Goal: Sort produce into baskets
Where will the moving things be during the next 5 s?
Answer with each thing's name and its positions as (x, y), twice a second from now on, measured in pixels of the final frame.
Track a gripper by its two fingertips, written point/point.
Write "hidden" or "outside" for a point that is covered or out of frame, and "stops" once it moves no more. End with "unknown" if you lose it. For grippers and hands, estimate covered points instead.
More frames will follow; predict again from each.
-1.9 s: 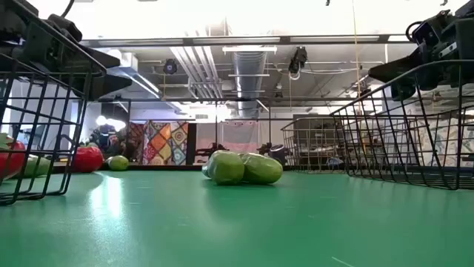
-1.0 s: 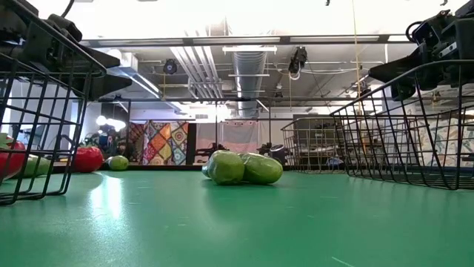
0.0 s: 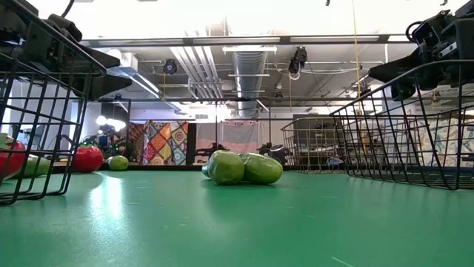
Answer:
long green cucumber: (245, 168) (245, 168) (245, 168) (245, 168) (245, 168) (245, 168) (245, 168) (245, 168) (243, 168) (244, 159) (351, 76)
robot's right gripper: (369, 84)/(369, 84) (369, 84)/(369, 85) (382, 57)/(382, 58) (414, 57)/(413, 57) (372, 9)/(372, 10) outside/(294, 23) (273, 103)/(264, 118) (252, 151)/(264, 154) (251, 177)/(264, 175) (256, 166)/(262, 166) (347, 41)/(352, 47)

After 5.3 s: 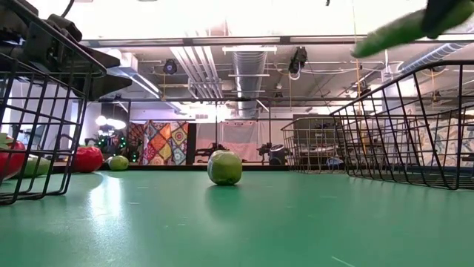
long green cucumber: (415, 27) (427, 102) (429, 143) (426, 160) (428, 165) stops
black wire basket: (420, 129) (420, 129) (416, 128) (410, 128) (408, 128) (413, 128) (422, 130) (420, 131) stops
robot's left gripper: (131, 81)/(119, 63) (131, 81)/(119, 63) (131, 81)/(119, 63) (131, 81)/(119, 63) (131, 81)/(119, 63) (131, 55)/(114, 14) (118, 73)/(122, 38) (136, 47)/outside (148, 82)/(147, 33) (58, 103)/(88, 109) (54, 129)/(75, 142)
robot's right gripper: (428, 35)/(437, 41) (468, 126)/outside (456, 150)/(461, 147) (473, 170)/(463, 161) (423, 108)/(421, 107) (409, 120)/(415, 113) (438, 115)/(444, 106) (372, 103)/(374, 110) (374, 65)/(375, 77) (372, 35)/(370, 47) (418, 41)/(404, 54)

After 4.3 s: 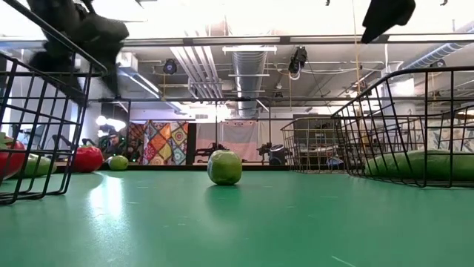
light green cucumber: (22, 165) (20, 165) (19, 165) (17, 165) hidden hidden hidden (219, 168) (230, 166) (228, 166) (233, 165)
red tomato: (2, 157) (2, 157) (2, 157) (2, 157) (20, 157) (62, 157) (111, 157) (159, 158) (158, 158) (150, 158) (153, 158)
robot's left gripper: (83, 107)/(111, 98) (57, 120)/(80, 132) (43, 141)/(64, 153) (8, 161)/(28, 174) (10, 167)/(21, 175) (86, 152)/(97, 153) (205, 161)/(217, 155) (223, 173)/(240, 166) (228, 97)/(245, 80) (171, 40)/(178, 3) (162, 70)/(173, 44)
robot's right gripper: (366, 28)/(364, 42) (400, 36)/(391, 50) (420, 54)/(406, 64) (424, 76)/(411, 80) (387, 38)/(378, 43) (383, 35)/(374, 39) (385, 25)/(374, 33) (398, 24)/(377, 34) (369, 17)/(336, 26) (271, 82)/(251, 79) (261, 153)/(239, 143)

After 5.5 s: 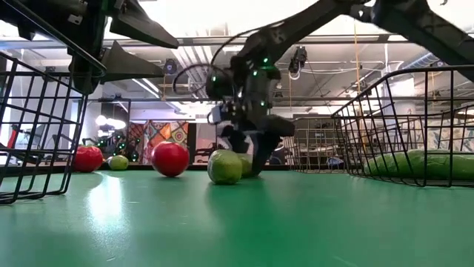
light green cucumber: (233, 165) (224, 154) (316, 50) (408, 89) (423, 128) (427, 162) (433, 161) stops
red tomato: (170, 159) (164, 158) (161, 159) (168, 159) (166, 159) (173, 159) (182, 159) (184, 159) (181, 159) stops
robot's left gripper: (165, 72)/(177, 47) (167, 59)/(179, 34) (188, 11)/outside (216, 30)/(229, 34) (232, 41)/(244, 47) (239, 35)/(250, 39) (243, 36)/(254, 34) (190, 6)/outside (161, 37)/(165, 25) (158, 33)/(165, 25) (124, 7)/(133, 3)
robot's right gripper: (254, 173)/(237, 171) (243, 157)/(238, 159) (319, 34)/(319, 43) (420, 103)/(439, 104) (429, 139)/(447, 137) (427, 136)/(449, 130) (348, 41)/(369, 60) (287, 31)/(291, 50) (237, 129)/(241, 130) (228, 167)/(230, 167) (217, 169)/(221, 169)

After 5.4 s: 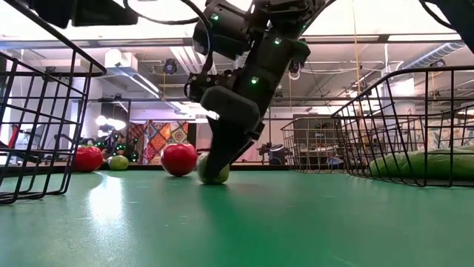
green lime: (213, 168) (283, 111) (335, 133) (348, 157) (346, 163) stops
robot's left gripper: (128, 17)/(138, 21) (138, 29)/(149, 31) (138, 29)/(149, 30) (138, 29)/(149, 31) (136, 37)/(146, 40) (149, 48)/(158, 51) (149, 50)/(160, 52) (157, 59)/(169, 63) (158, 65)/(171, 71) stops
robot's right gripper: (212, 175)/(218, 173) (284, 96)/(294, 95) (331, 142)/(344, 140) (340, 165)/(356, 162) (341, 131)/(361, 129) (375, 2)/(395, 22) outside outside outside outside outside

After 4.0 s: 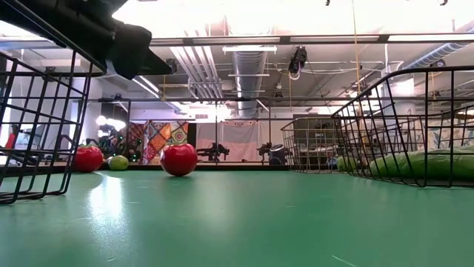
green lime: hidden hidden hidden hidden (366, 49) (349, 123) (354, 157) (356, 163) stops
robot's left gripper: (158, 65)/(171, 71) (159, 66)/(171, 71) (159, 66)/(172, 71) (160, 67)/(172, 71) (151, 37)/(160, 34) (144, 11)/(147, 4) (185, 5)/outside (165, 85)/(177, 88) (131, 125)/(144, 127) (122, 142)/(138, 145) (123, 150)/(140, 151)
robot's right gripper: outside outside outside outside (340, 64)/(353, 67) (343, 132)/(354, 131) (345, 154)/(359, 151) (322, 106)/(334, 108) (326, 51)/(327, 74) (320, 68)/(324, 91) (319, 67)/(323, 90)

